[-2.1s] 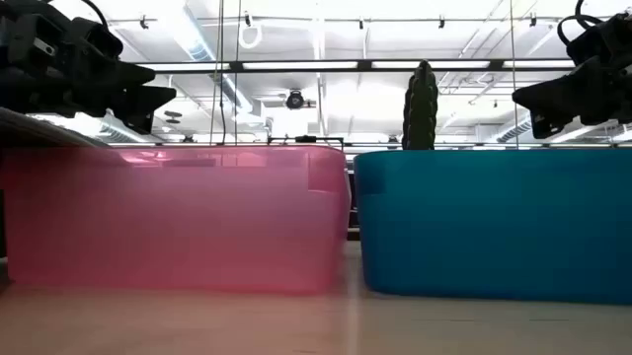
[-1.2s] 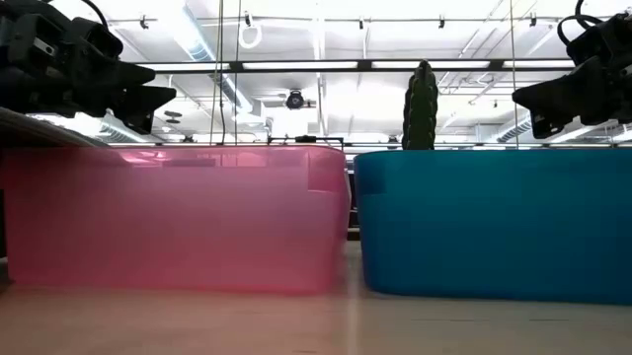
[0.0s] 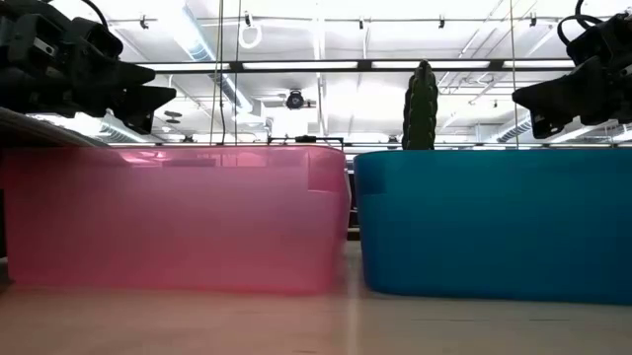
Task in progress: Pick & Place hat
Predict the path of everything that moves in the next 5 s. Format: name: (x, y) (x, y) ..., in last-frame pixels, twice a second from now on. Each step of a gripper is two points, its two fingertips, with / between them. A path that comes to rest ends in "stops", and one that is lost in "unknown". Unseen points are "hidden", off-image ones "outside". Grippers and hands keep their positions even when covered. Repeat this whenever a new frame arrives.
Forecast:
robot's right gripper: (516, 93)/(514, 95) (516, 93)/(513, 95) (516, 93)/(513, 95) (516, 93)/(513, 95) (516, 93)/(514, 95) (518, 52)/(516, 54) outside outside outside outside outside

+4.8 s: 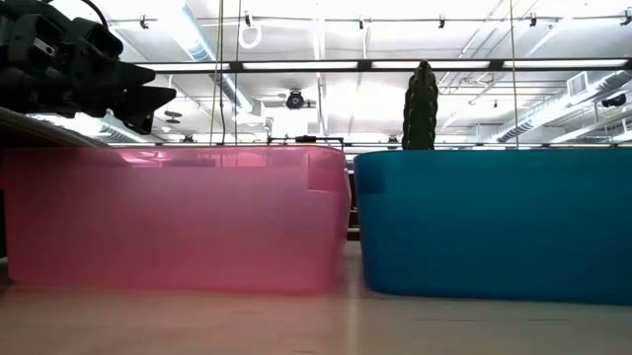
dark fuzzy hat: hidden hidden hidden hidden hidden hidden hidden hidden (525, 63) (524, 151) (530, 233)
robot's right gripper: outside outside outside outside outside outside outside outside (557, 32)/(557, 32) (505, 122)/(505, 122) (507, 168)/(494, 172)

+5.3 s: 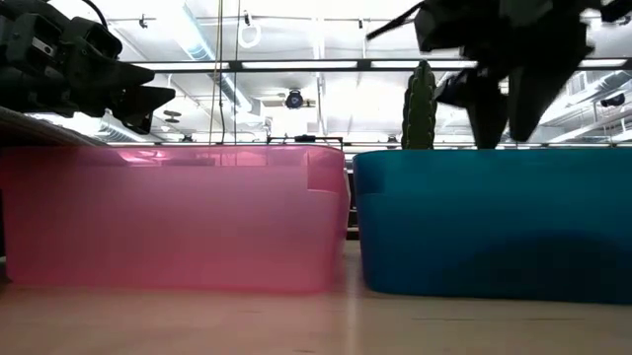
robot's right gripper: (509, 141)/(482, 155) (460, 48)/(448, 65) (454, 120)/(450, 125) (456, 171)/(454, 173) (462, 212)/(459, 213) (458, 211)/(455, 212) (467, 212)/(467, 212) (485, 140)/(485, 140) (491, 55)/(491, 55) (474, 90)/(474, 90) (446, 140)/(446, 140)

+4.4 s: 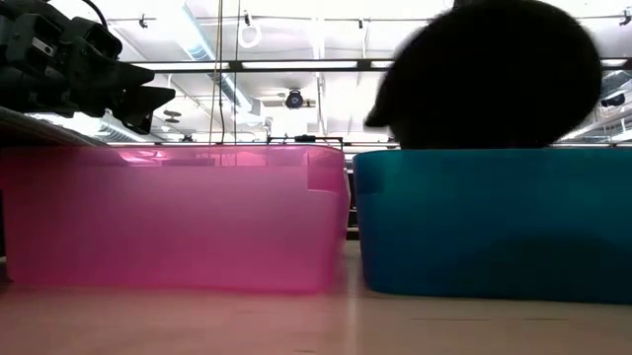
robot's right gripper: (464, 65)/(464, 65) (459, 140)/(459, 140) (427, 140)/(427, 140) (448, 198)/(447, 199) (446, 172)/(440, 178) (432, 127)/(425, 139) (412, 50)/(406, 63) (444, 5)/(443, 7) (505, 12)/(505, 13) (522, 38)/(522, 38) (515, 67)/(515, 67)

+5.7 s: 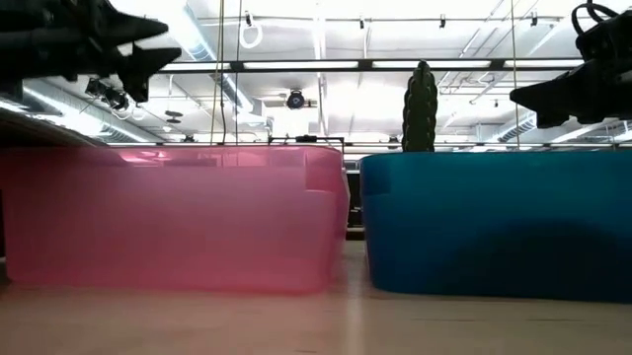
grey baseball cap: (30, 133) (30, 133) (30, 133) (30, 133) (30, 133) (30, 133) (30, 133) (30, 133) (26, 130) (36, 92) (117, 72)
robot's left gripper: (180, 47)/(166, 24) outside outside (76, 12)/outside outside (3, 60)/outside outside outside outside outside outside

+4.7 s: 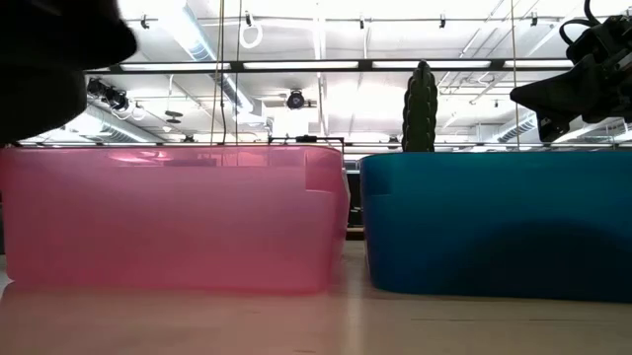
dark fuzzy hat: (538, 260) (547, 260) (556, 260) (565, 260) stops
grey baseball cap: (44, 67) (166, 76) (287, 84) (409, 93) (423, 102) (437, 111) (442, 118) (490, 135) (509, 141) stops
robot's left gripper: outside (237, 6)/(237, 5) (355, 52)/(355, 52) (412, 40)/(412, 40) (451, 39)/(451, 38) (453, 66)/(453, 64) (430, 95)/(432, 91) (433, 84)/(443, 63) outside outside (167, 2)/outside

